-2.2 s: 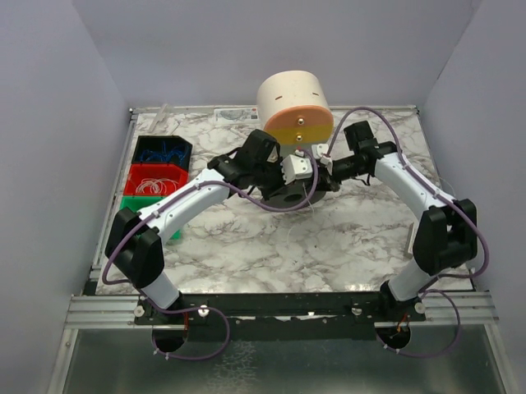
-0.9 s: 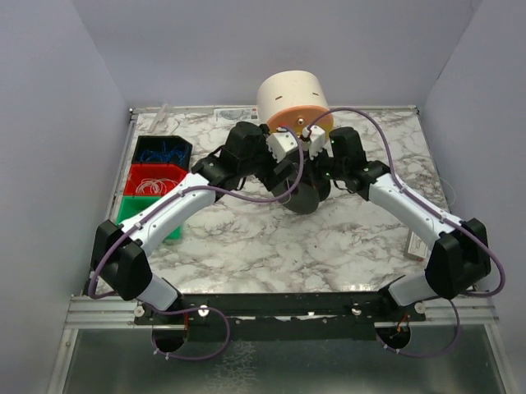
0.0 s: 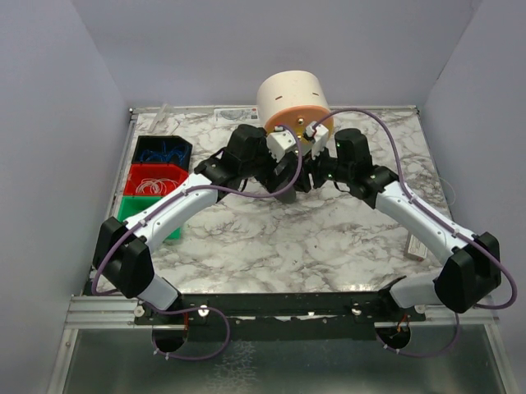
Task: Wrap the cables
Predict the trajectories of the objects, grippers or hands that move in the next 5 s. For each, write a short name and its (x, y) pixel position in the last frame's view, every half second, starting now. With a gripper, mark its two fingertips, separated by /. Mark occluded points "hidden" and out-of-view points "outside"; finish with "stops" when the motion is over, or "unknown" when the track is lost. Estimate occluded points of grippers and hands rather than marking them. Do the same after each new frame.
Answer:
dark grey spool: (287, 177) (283, 174) (283, 173) (282, 174) (281, 174) (280, 174) (281, 173) (284, 174) (278, 170) (272, 165) (273, 165)
thin white cable: (284, 181) (281, 178) (279, 176) (279, 182) (278, 187) (277, 185) (279, 179) (288, 172) (272, 174) (262, 169) (262, 168)
robot's left gripper: (267, 155)/(286, 178) (269, 153)/(288, 172) (280, 159)/(295, 178) (283, 160)/(297, 179) (283, 159)/(297, 177) (283, 156)/(297, 173) (280, 153)/(294, 171) (289, 167)/(300, 185) (286, 157)/(299, 176) (230, 134)/(255, 141) (232, 156)/(255, 154)
robot's right gripper: (289, 180)/(299, 170) (290, 187)/(298, 176) (296, 193)/(302, 181) (292, 193)/(297, 181) (284, 187)/(289, 178) (281, 183)/(285, 175) (286, 176)/(286, 176) (289, 167)/(292, 161) (292, 163)/(298, 156) (293, 162)/(301, 154) (290, 169)/(296, 161)

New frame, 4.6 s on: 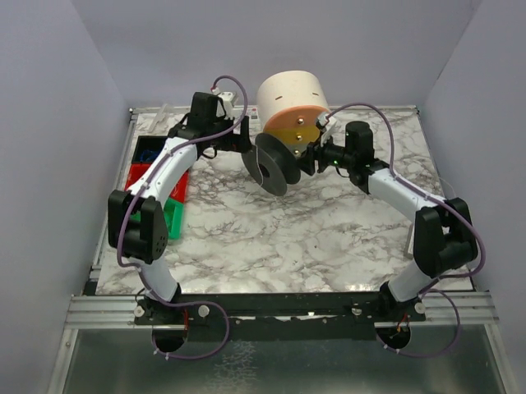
thin white cable: (261, 167) (263, 168) (264, 169) (266, 169) (268, 169) (271, 169) (271, 168) (271, 167) (271, 167) (272, 160) (271, 155)
robot's left gripper: (227, 143)/(251, 146) (233, 156)/(255, 154) (235, 157)/(257, 154) (240, 158)/(261, 157) (239, 160)/(260, 161) (238, 168)/(258, 171) (243, 174)/(259, 179) (242, 162)/(254, 173) (252, 165)/(258, 175) (258, 165)/(260, 168) (261, 166)/(261, 166)
robot's right gripper: (293, 163)/(300, 154) (289, 171)/(294, 163) (288, 180)/(292, 171) (284, 191)/(286, 181) (285, 187)/(289, 178) (282, 186)/(287, 176) (280, 185)/(286, 176) (280, 184)/(286, 175) stops

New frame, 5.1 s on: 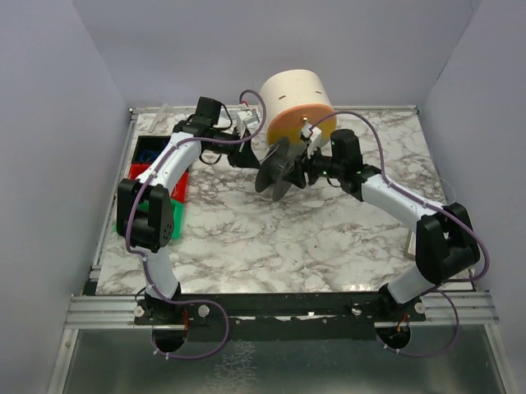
robot's left gripper: (261, 166)/(261, 166) (261, 162)/(261, 162) (264, 157)/(264, 157) (269, 170)/(270, 170) (238, 137)/(256, 146) (237, 165)/(250, 182) (243, 154)/(254, 173) (256, 149)/(264, 167) (262, 161)/(263, 165) (258, 158)/(258, 158) (250, 161)/(252, 167)
robot's right gripper: (283, 178)/(291, 169) (282, 170)/(291, 160) (282, 169)/(291, 160) (282, 169)/(292, 159) (283, 168)/(293, 158) (284, 166)/(294, 155) (284, 169)/(293, 158) stops

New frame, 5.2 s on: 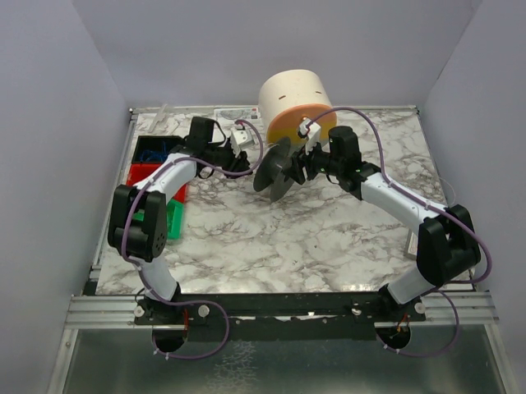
thin white cable: (270, 149) (270, 149) (270, 149) (270, 149) (267, 148) (267, 155) (268, 161) hidden hidden hidden (257, 165)
robot's left gripper: (251, 165)/(253, 172) (256, 164)/(258, 173) (257, 157)/(260, 166) (260, 158)/(260, 158) (254, 145)/(254, 145) (252, 162)/(252, 162) (253, 170)/(253, 170) (255, 171)/(255, 171) (258, 169)/(258, 170) (256, 164)/(265, 169) (231, 157)/(244, 171)
robot's right gripper: (283, 172)/(293, 161) (284, 172)/(293, 161) (284, 172)/(293, 161) (283, 172)/(293, 161) (285, 170)/(295, 159) (284, 184)/(292, 161) (289, 176)/(284, 150) (290, 174)/(286, 164) (291, 171)/(290, 168) (291, 174)/(288, 165) (294, 176)/(292, 153)

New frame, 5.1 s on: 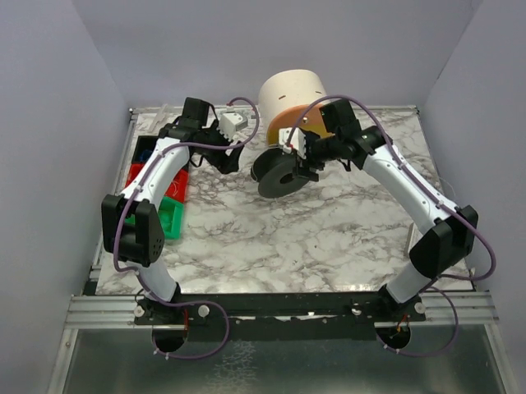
dark grey spool: (280, 172) (282, 171) (284, 170) (283, 169) (282, 168) (283, 131) (284, 93) (281, 88) (268, 85) (260, 81) (261, 82)
thin white cable: (257, 165) (257, 165) (257, 165) (257, 165) (256, 165) (250, 150) (245, 135) (240, 138) (234, 140) stops
robot's left gripper: (226, 155)/(239, 169) (231, 103)/(248, 117) (277, 124)/(292, 142) (275, 133)/(289, 151) (277, 150)/(280, 153) (282, 138)/(282, 138) (266, 75)/(266, 75) (264, 84)/(264, 84) (251, 75)/(251, 75) (235, 73)/(235, 73) (244, 78)/(244, 78)
robot's right gripper: (293, 176)/(293, 152) (297, 184)/(303, 160) (328, 180)/(339, 157) (329, 179)/(340, 157) (329, 180)/(340, 157) (321, 185)/(329, 161) (288, 193)/(291, 168) (250, 207)/(250, 180) (237, 182)/(239, 168) (255, 193)/(255, 193) (241, 183)/(244, 168)

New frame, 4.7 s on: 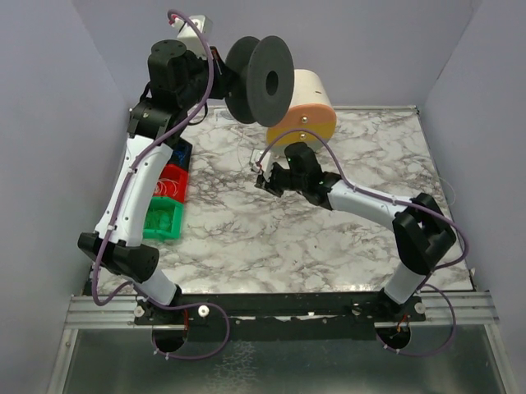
dark grey spool: (259, 80) (263, 84) (267, 83) (259, 82) (251, 83) (254, 113) (255, 149) (258, 158) (262, 159) (265, 158) (267, 150)
thin white cable: (239, 141) (231, 141) (229, 134) (229, 133) (244, 128) (278, 134) (286, 136) (281, 142) (275, 150) (268, 156) (260, 154)
robot's left gripper: (237, 74)/(237, 74) (246, 77)/(246, 77) (247, 74)/(247, 74) (238, 73)/(238, 73) (228, 75)/(228, 75) (232, 99)/(232, 99) (241, 140)/(241, 140) (244, 144)/(244, 144) (253, 148)/(253, 148) (256, 148)/(256, 148) (252, 144)/(252, 144)
robot's right gripper: (254, 186)/(255, 183) (236, 188)/(238, 170) (231, 196)/(230, 176) (234, 188)/(234, 188) (279, 188)/(279, 188) (305, 148)/(305, 148) (302, 134)/(302, 134) (297, 140)/(297, 140) (275, 155)/(275, 155) (264, 186)/(264, 186) (265, 205)/(265, 205)

